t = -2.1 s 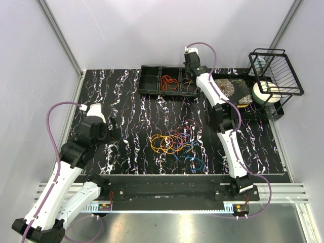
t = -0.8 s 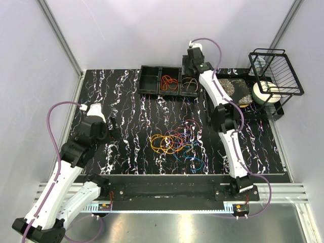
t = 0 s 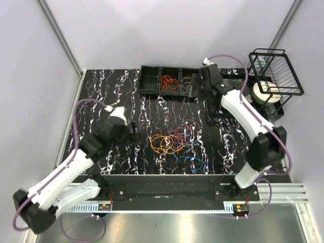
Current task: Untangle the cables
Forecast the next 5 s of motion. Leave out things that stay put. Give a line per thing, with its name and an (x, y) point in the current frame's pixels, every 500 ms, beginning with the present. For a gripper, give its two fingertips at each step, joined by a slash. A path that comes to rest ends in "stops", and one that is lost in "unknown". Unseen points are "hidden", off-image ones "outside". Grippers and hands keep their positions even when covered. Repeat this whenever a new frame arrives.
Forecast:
yellow cable: (167, 143) (167, 143) (167, 143) (168, 142) (166, 133) (164, 131) (165, 138) (164, 139) (163, 140) (160, 112) (161, 103)
robot's left gripper: (125, 138)/(141, 137) (146, 147)/(160, 147) (155, 147)/(166, 147) (162, 147)/(162, 147) (163, 121)/(163, 121) (152, 136)/(152, 136) (154, 131)/(154, 131) (152, 133)/(152, 133) (151, 134)/(151, 134) (139, 130)/(152, 130) (125, 121)/(139, 122)
robot's right gripper: (190, 94)/(203, 96) (192, 116)/(204, 120) (192, 121)/(203, 124) (192, 121)/(203, 124) (189, 119)/(200, 122) (183, 120)/(192, 122) (176, 126)/(184, 127) (170, 137)/(177, 137) (172, 140)/(172, 140) (166, 98)/(166, 98) (174, 79)/(174, 79)

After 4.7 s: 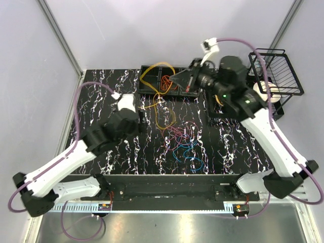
yellow cable: (158, 95) (164, 108) (167, 114) (169, 114) (170, 114) (171, 114) (169, 109) (168, 112) (169, 112) (166, 118) (166, 114)
robot's left gripper: (133, 124)/(147, 125) (130, 121)/(143, 123) (146, 117)/(159, 121) (148, 114)/(164, 120) (156, 109)/(162, 111) (156, 106)/(166, 109) (154, 108)/(168, 112) (154, 106)/(168, 110) (163, 105)/(163, 105) (159, 103)/(159, 103) (154, 95)/(154, 95)
robot's right gripper: (171, 78)/(171, 78) (173, 94)/(173, 94) (174, 99)/(174, 99) (174, 100)/(174, 100) (174, 100)/(174, 100) (175, 99)/(175, 99) (174, 92)/(174, 92) (172, 94)/(172, 94) (170, 97)/(170, 97) (171, 86)/(185, 91) (184, 98)/(199, 103)

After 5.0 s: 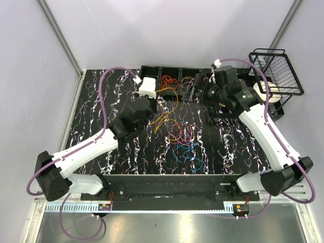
yellow cable: (166, 114) (165, 127) (165, 134) (165, 134) (166, 134) (168, 133) (163, 109) (150, 86) (146, 71) (142, 60) (140, 61)
pink cable: (182, 134) (182, 134) (182, 134) (182, 134) (182, 134) (182, 134) (181, 134) (179, 133) (173, 130) (169, 129) (169, 131)
robot's left gripper: (154, 95)/(154, 95) (156, 120)/(156, 120) (157, 126)/(160, 127) (155, 125)/(162, 127) (161, 122)/(164, 123) (162, 123)/(162, 123) (158, 95)/(158, 95) (138, 53)/(138, 53) (135, 27)/(135, 27) (131, 16)/(131, 16) (133, 20)/(133, 20)
robot's right gripper: (184, 98)/(199, 104) (182, 110)/(196, 116) (181, 113)/(195, 118) (181, 113)/(195, 118) (181, 113)/(194, 118) (181, 113)/(194, 119) (181, 113)/(195, 118) (182, 113)/(195, 118) (181, 116)/(193, 121) (161, 128)/(173, 129) (163, 131)/(163, 131)

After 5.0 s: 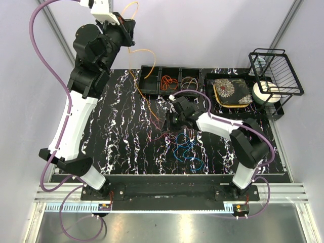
yellow cable: (140, 61) (139, 61) (139, 62) (141, 63) (137, 57) (141, 60) (140, 59) (145, 55) (146, 55) (148, 60) (148, 68)
pink cable: (169, 131) (169, 131) (169, 131) (169, 130) (181, 139) stops
blue cable: (187, 152) (187, 152) (187, 152) (187, 152) (192, 157) (195, 158) stops
robot's left gripper: (133, 20)/(133, 20) (130, 18)/(130, 18) (131, 18)/(131, 18) (133, 22)/(133, 22) (127, 14)/(127, 14) (133, 18)/(133, 18) (134, 16)/(134, 16) (138, 14)/(138, 14) (139, 15)/(139, 15) (139, 19)/(139, 19) (139, 48)/(139, 48)
robot's right gripper: (162, 131)/(163, 131) (177, 135)/(180, 135) (157, 128)/(168, 128) (159, 130)/(159, 130) (177, 138)/(177, 138) (181, 140)/(181, 140) (181, 137)/(181, 137) stops

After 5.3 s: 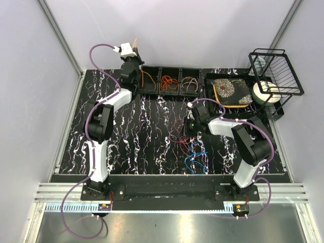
yellow cable: (145, 71) (148, 72) (149, 77) (149, 80) stops
robot's left gripper: (135, 48)/(135, 48) (144, 52)/(144, 52) (150, 62)/(150, 62) (148, 71)/(148, 71) (149, 73)/(151, 72) (147, 74)/(153, 72) (144, 69)/(154, 66) (141, 75)/(154, 73) (140, 77)/(153, 75) (140, 74)/(150, 73) (144, 75)/(146, 74)

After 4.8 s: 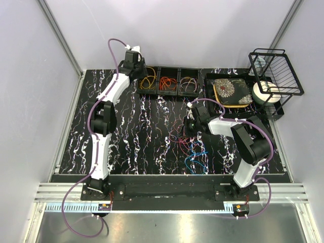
pink cable: (182, 138) (182, 138) (182, 128) (182, 108) (187, 110) (185, 108) (184, 106) (184, 106) (183, 106) (171, 106) (152, 84)
robot's left gripper: (143, 74)/(146, 74) (142, 76)/(148, 75) (133, 79)/(148, 77) (134, 102)/(148, 99) (151, 115)/(164, 119) (165, 112)/(178, 118) (178, 108)/(188, 112) (184, 109)/(186, 109) (183, 108)/(183, 108) (172, 102)/(172, 102) (155, 75)/(155, 75)
robot's right gripper: (179, 136)/(179, 136) (179, 136)/(179, 136) (179, 137)/(179, 137) (177, 103)/(177, 103) (179, 101)/(179, 101) (180, 102)/(180, 102) (181, 102)/(181, 102) (181, 102)/(181, 102) (181, 104)/(182, 105) (188, 102)/(199, 105) (188, 118)/(199, 122)

